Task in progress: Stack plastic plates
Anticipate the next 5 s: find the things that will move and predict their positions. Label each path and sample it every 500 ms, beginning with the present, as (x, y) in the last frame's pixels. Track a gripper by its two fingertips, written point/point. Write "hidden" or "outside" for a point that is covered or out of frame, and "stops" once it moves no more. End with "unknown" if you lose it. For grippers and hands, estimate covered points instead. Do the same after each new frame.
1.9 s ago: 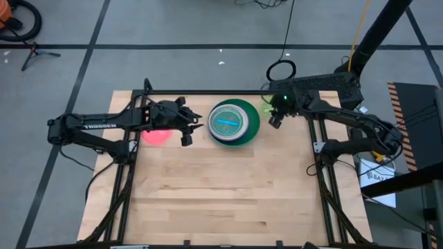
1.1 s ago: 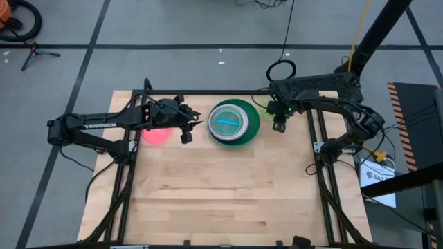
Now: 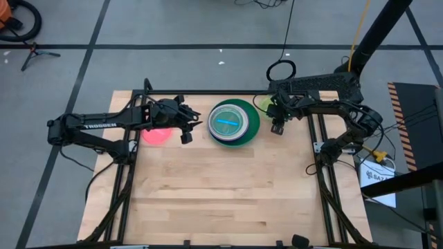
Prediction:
translucent light green plastic plate: (274, 108) (276, 107) (274, 95) (245, 113) (232, 120) (229, 121) stops
robot's left gripper: (201, 114)/(202, 121) (201, 114)/(202, 121) (189, 113)/(191, 120) (188, 115)/(189, 123) (187, 116)/(189, 124) (187, 116)/(189, 124) (186, 117)/(187, 125) (177, 118)/(180, 125) (167, 123)/(171, 127) (168, 134)/(172, 139) (165, 133)/(170, 137)
robot's right gripper: (272, 122)/(274, 118) (273, 120)/(273, 120) (271, 106)/(271, 106) (247, 113)/(247, 113) (228, 127)/(228, 127) (229, 133)/(229, 132) (231, 136)/(231, 131) (237, 144)/(237, 138) (239, 141)/(239, 135) (245, 133)/(245, 127) (246, 134)/(247, 127)

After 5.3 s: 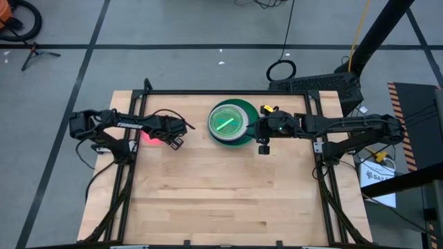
translucent pink plastic plate: (156, 131) (158, 130) (184, 125) (209, 121) (221, 122) (222, 126) (222, 127) (223, 128) (223, 127) (218, 135) (210, 144)
robot's left gripper: (166, 133)/(170, 137) (169, 137)/(170, 137) (175, 130)/(175, 130) (204, 131)/(204, 131) (221, 136)/(221, 136) (222, 133)/(222, 134) (222, 133)/(222, 135) (222, 131)/(223, 136) (221, 128)/(222, 136) (220, 129)/(220, 137) (219, 124)/(220, 132)

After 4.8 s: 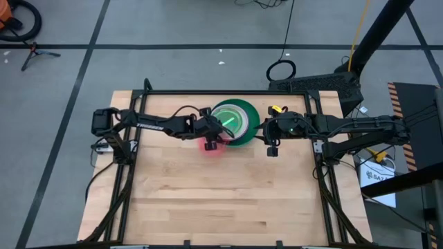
translucent pink plastic plate: (213, 141) (206, 149) (199, 155) stops
robot's left gripper: (218, 123)/(219, 131) (219, 127)/(220, 136) (215, 133)/(216, 142) (200, 145)/(199, 153) (190, 145)/(191, 153) (188, 141)/(189, 149) (189, 141)/(191, 148) stops

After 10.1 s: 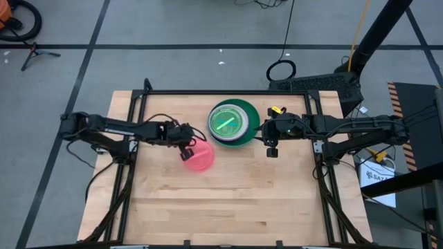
translucent pink plastic plate: (198, 155) (205, 149) (217, 121) (221, 118) (224, 117) (224, 119) (224, 120) stops
robot's left gripper: (190, 141)/(190, 141) (198, 133)/(198, 133) (205, 110)/(205, 110) (211, 103)/(211, 104) (211, 105)/(212, 105) (212, 107)/(214, 110) (220, 118)/(222, 121) (219, 123)/(221, 126) (220, 130)/(222, 133) (220, 132)/(221, 135) (201, 137)/(202, 141)
robot's right gripper: (254, 137)/(254, 131) (254, 137)/(254, 131) (254, 137)/(254, 131) (254, 137)/(254, 131) (254, 137)/(254, 131) (254, 137)/(254, 131) (254, 137)/(254, 131) (254, 137)/(254, 130) (254, 137)/(254, 130) (254, 138)/(254, 132) (263, 137)/(263, 130)

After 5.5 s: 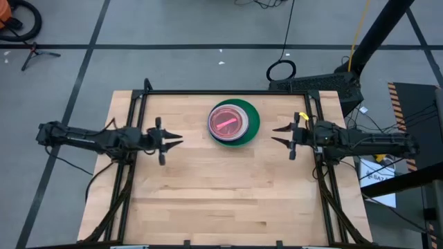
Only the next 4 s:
robot's left gripper: (184, 137)/(184, 142) (175, 136)/(176, 141) (172, 138)/(172, 143) stops
robot's right gripper: (271, 137)/(272, 131) (277, 139)/(278, 133) (278, 140)/(280, 134) stops

